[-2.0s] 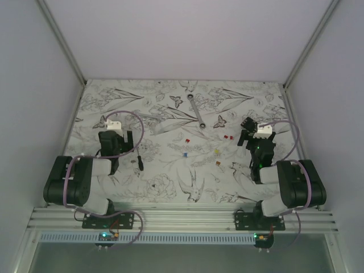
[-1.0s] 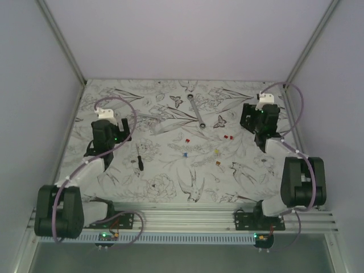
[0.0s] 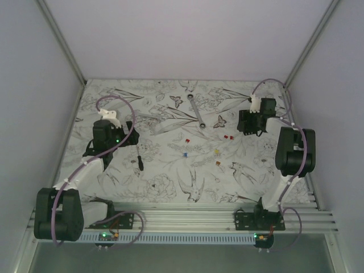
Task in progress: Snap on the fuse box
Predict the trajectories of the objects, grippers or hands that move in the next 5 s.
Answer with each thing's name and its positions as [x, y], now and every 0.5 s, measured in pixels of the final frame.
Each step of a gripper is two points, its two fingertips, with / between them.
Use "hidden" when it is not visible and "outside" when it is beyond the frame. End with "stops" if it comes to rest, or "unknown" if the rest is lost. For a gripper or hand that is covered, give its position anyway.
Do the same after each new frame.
black fuse box: [249, 126] [248, 126] [244, 128] [217, 151] [197, 174] [190, 175] stops
robot's left gripper: [120, 136]/[138, 134] [121, 137]/[139, 135] [122, 138]/[139, 134] [133, 146]/[148, 141] [141, 156]/[156, 153] [141, 159]/[157, 156] [143, 162]/[158, 158] [143, 163]/[158, 159] [146, 164]/[161, 160] stops
robot's right gripper: [238, 129]/[252, 127] [241, 129]/[252, 129] [239, 131]/[248, 130] [208, 149]/[217, 145] [194, 178]/[202, 172] [181, 180]/[196, 171] [206, 154]/[223, 155] [216, 157]/[227, 159] [215, 161]/[223, 162] [215, 160]/[220, 161] [214, 161]/[219, 162]

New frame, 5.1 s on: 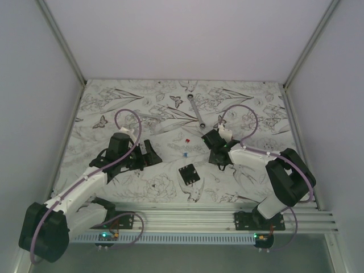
orange blade fuse: hidden hidden hidden hidden hidden [187, 142] hidden hidden [186, 144] [187, 150] [189, 156]
robot's left gripper: [146, 164]/[161, 160] [146, 164]/[161, 160] [146, 164]/[161, 160] [152, 162]/[166, 160] [167, 153]/[177, 154] [181, 143]/[187, 145] [186, 143]/[188, 144] [186, 142]/[187, 142] [185, 146]/[185, 146] [185, 156]/[186, 156] [188, 158]/[188, 158]
robot's right gripper: [214, 161]/[219, 162] [214, 161]/[219, 162] [212, 160]/[216, 161] [205, 156]/[208, 156] [193, 144]/[196, 145] [187, 138]/[190, 139] [186, 140]/[189, 141] [185, 138]/[194, 139] [193, 147]/[199, 139] [192, 157]/[193, 148] [190, 158]/[190, 154]

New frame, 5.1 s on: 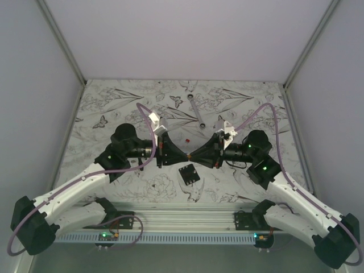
robot's left gripper: [189, 158]/[189, 159] [189, 159]/[189, 160] [182, 153]/[186, 162] [154, 153]/[170, 158] [139, 156]/[159, 158] [135, 159]/[155, 160] stops
robot's right gripper: [190, 158]/[190, 155] [190, 157]/[190, 157] [190, 152]/[190, 152] [193, 154]/[193, 154] [192, 163]/[192, 163] [189, 167]/[189, 167] stops

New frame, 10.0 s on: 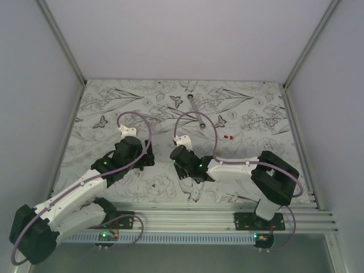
robot's right gripper: [184, 163]/[184, 163] [183, 166]/[188, 163] [186, 166]/[188, 165] [186, 166]/[187, 166] [185, 165]/[185, 165] [186, 165]/[186, 165] [183, 163]/[183, 163] [184, 163]/[189, 160] [206, 150]/[217, 148] [214, 150]/[223, 150] [213, 151]/[220, 151]

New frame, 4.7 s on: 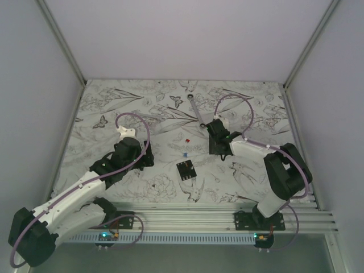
robot's left gripper: [133, 158]/[153, 156] [133, 158]/[153, 156] [133, 158]/[153, 156] [133, 158]/[153, 156] [134, 159]/[154, 158] [150, 153]/[167, 150] [172, 145]/[182, 140] [179, 143]/[184, 141] [181, 142]/[183, 140] [181, 144]/[183, 142] [181, 143]/[182, 143]
robot's right gripper: [214, 151]/[222, 151] [213, 151]/[220, 151] [216, 152]/[221, 152] [215, 151]/[221, 151] [216, 152]/[220, 152] [208, 147]/[211, 146] [190, 145]/[192, 143] [183, 147]/[185, 145] [182, 147]/[184, 144] stops

